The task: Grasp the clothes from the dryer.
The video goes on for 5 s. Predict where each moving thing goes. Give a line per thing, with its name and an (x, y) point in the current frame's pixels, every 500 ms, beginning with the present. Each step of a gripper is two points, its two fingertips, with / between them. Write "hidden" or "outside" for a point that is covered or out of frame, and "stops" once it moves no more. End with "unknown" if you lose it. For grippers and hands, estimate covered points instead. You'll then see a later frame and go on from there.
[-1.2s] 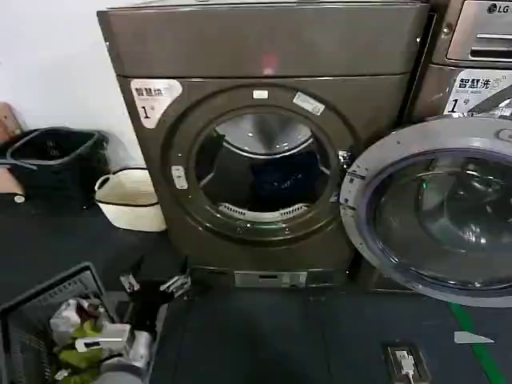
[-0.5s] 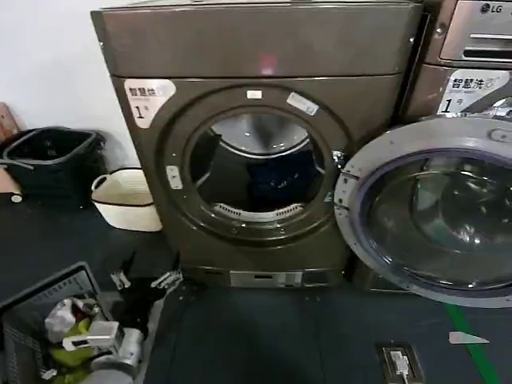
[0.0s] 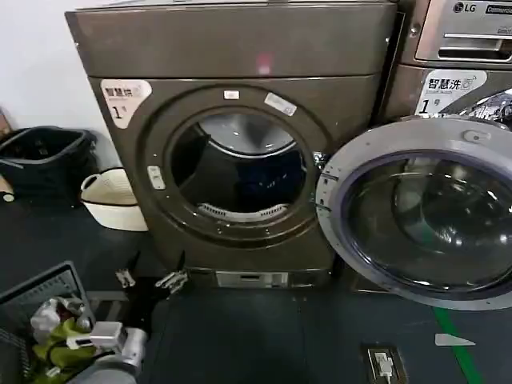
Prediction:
dark blue clothes: (272, 179) (258, 180) (251, 181) (249, 184) (246, 191) (249, 198) (248, 208) (245, 219) (243, 234) hidden hidden
robot's left gripper: (140, 243)/(175, 244) (146, 242)/(181, 244) (150, 237)/(185, 240) (152, 235)/(187, 239) (152, 234)/(188, 238) (153, 235)/(189, 239) (155, 235)/(190, 239) (157, 235)/(192, 239) (160, 236)/(195, 241) stops

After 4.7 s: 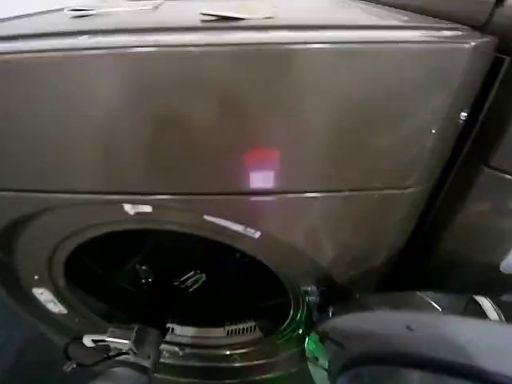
robot's left gripper: (160, 235)/(195, 239) (166, 230)/(200, 234) (183, 200)/(212, 203) (197, 172)/(223, 174) (231, 166)/(252, 175) (255, 198)/(265, 217) (230, 215)/(231, 236) (220, 236)/(220, 238) (224, 238)/(224, 238) (240, 225)/(240, 225) (237, 185)/(237, 185)

